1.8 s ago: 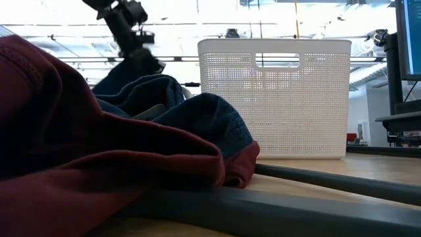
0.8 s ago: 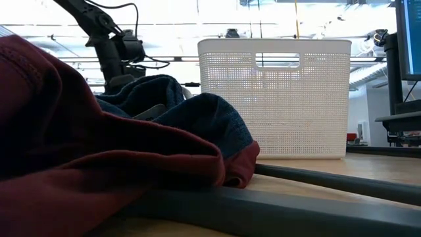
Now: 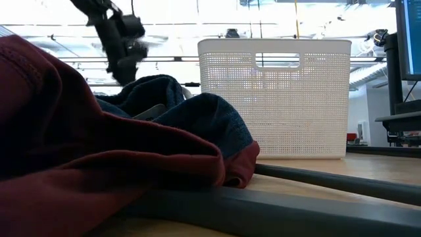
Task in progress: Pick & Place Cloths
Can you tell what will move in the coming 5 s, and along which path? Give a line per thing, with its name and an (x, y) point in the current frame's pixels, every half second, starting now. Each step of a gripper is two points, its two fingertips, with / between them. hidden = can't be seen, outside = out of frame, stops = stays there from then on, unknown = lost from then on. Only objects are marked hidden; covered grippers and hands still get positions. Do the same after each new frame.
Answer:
dark blue denim garment: (170, 122) (170, 122) (170, 122) (170, 122) (170, 122) (170, 123) (170, 125) (160, 108) (159, 64) (196, 3) hidden
robot's left gripper: (131, 92)/(136, 92) (146, 16)/(146, 12) outside (158, 48)/(159, 41) (152, 72)/(146, 58) (163, 83)/(158, 74) (172, 104)/(169, 109) (173, 96)/(173, 96) outside outside outside

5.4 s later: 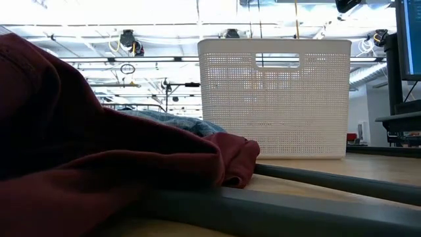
dark blue denim garment: hidden (119, 8) (116, 44) (112, 76) (107, 79) (104, 69) (99, 64) (98, 66) (104, 80) (114, 103) (120, 120)
robot's left gripper: outside outside outside (113, 40)/(113, 40) (115, 43)/(115, 43) (115, 27)/(115, 27) (113, 15)/(114, 15) (110, 21)/(110, 21) (112, 43)/(112, 43) (126, 84)/(126, 84) (130, 110)/(131, 111)

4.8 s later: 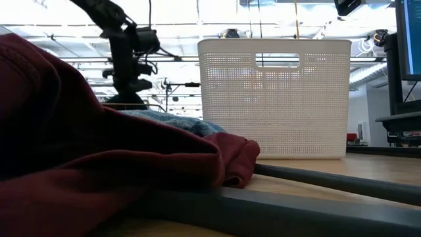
maroon garment: (95, 146) (95, 146) (95, 146) (95, 146) (95, 146) (95, 146) (95, 146) (97, 147) (100, 149) (103, 150) (107, 150)
robot's left gripper: (130, 104)/(130, 104) (130, 114)/(131, 114) (130, 111)/(140, 111) (143, 62)/(153, 52) (150, 12)/outside outside (143, 38)/(122, 1) (118, 87)/(56, 74) (121, 120)/(54, 127) (135, 132)/(98, 149) (120, 150)/(118, 151)

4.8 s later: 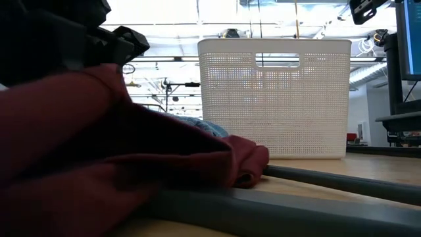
maroon garment: (105, 151) (109, 149) (132, 87) (161, 7) hidden hidden (111, 2) (115, 21) (121, 45) (126, 70) (123, 92)
robot's left gripper: (131, 133)/(117, 140) (113, 152)/(112, 153) (147, 21)/(147, 20) outside outside outside outside outside outside (131, 44)/(131, 44) (131, 71)/(131, 71)

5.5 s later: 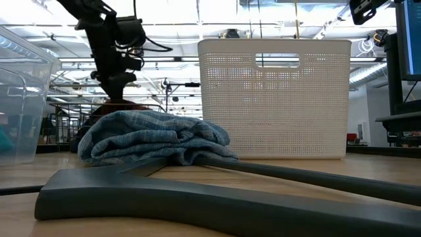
robot's left gripper: (121, 105)/(121, 105) (120, 105)/(122, 106) (119, 82)/(129, 81) (137, 72)/(145, 69) (121, 119)/(126, 119) (133, 87)/(137, 85) (148, 41)/(150, 36) (146, 50)/(148, 45) (126, 85)/(139, 75) (119, 100)/(150, 88) (123, 118)/(159, 107)

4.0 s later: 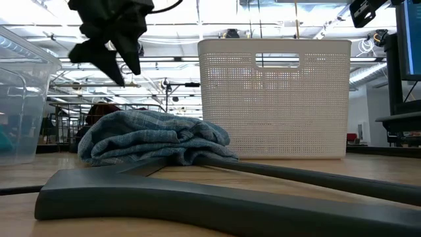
light blue plaid cloth: (155, 138) (154, 138) (153, 137) (151, 137) (149, 135) (147, 134) (151, 84) (155, 34) (158, 3) hidden hidden
robot's left gripper: (126, 85)/(139, 75) (119, 100)/(150, 88) (123, 118)/(159, 107) (116, 161)/(154, 159) (131, 156)/(146, 155) (136, 147)/(140, 147) (138, 85)/(141, 83) (133, 19)/(135, 15) outside outside outside

